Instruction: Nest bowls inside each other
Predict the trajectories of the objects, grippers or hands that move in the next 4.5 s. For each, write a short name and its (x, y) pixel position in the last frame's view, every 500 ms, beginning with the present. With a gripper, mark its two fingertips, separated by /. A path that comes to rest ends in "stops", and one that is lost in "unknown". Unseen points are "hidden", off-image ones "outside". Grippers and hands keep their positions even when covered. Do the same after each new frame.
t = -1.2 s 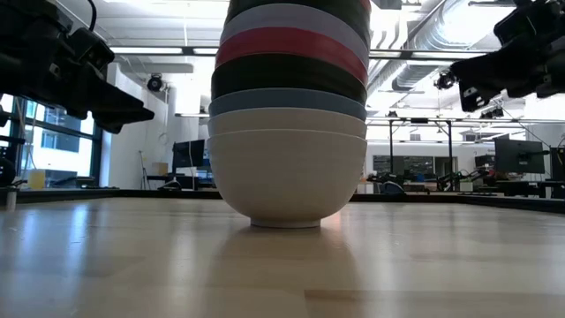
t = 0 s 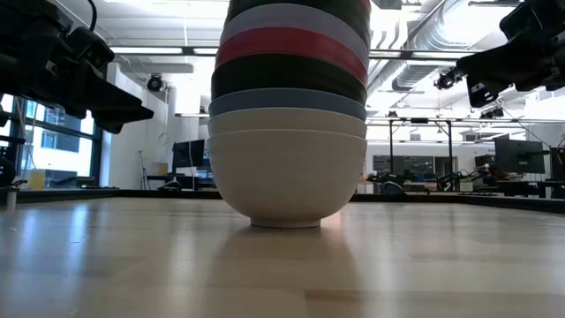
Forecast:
robot's right gripper: (457, 66)/(456, 67) (457, 66)/(456, 66) (451, 79)/(451, 79) stops

